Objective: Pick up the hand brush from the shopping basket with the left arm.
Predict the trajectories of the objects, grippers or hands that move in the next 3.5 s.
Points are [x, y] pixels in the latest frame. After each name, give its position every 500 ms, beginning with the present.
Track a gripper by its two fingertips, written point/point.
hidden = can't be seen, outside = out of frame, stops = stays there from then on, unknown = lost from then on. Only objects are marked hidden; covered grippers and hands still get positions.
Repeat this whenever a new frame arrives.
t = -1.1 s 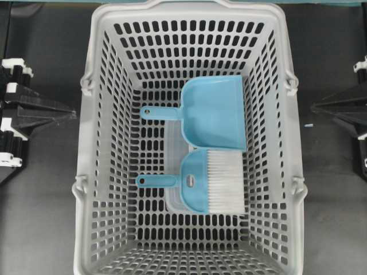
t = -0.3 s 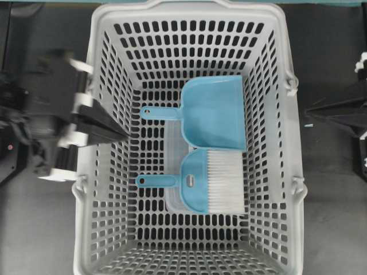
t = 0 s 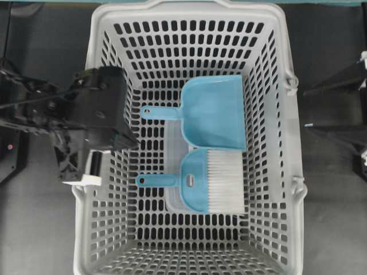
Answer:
blue hand brush with white bristles: [200, 182] [200, 182] [200, 182] [200, 182] [200, 182] [198, 184] [201, 190] [204, 187]
robot's left gripper: [138, 143]/[137, 147] [151, 144]/[148, 189] [158, 163]/[154, 205] [157, 158]/[155, 197] [159, 163]/[157, 197] [158, 177]/[156, 190] [158, 179]/[157, 193] [171, 178]/[169, 194]

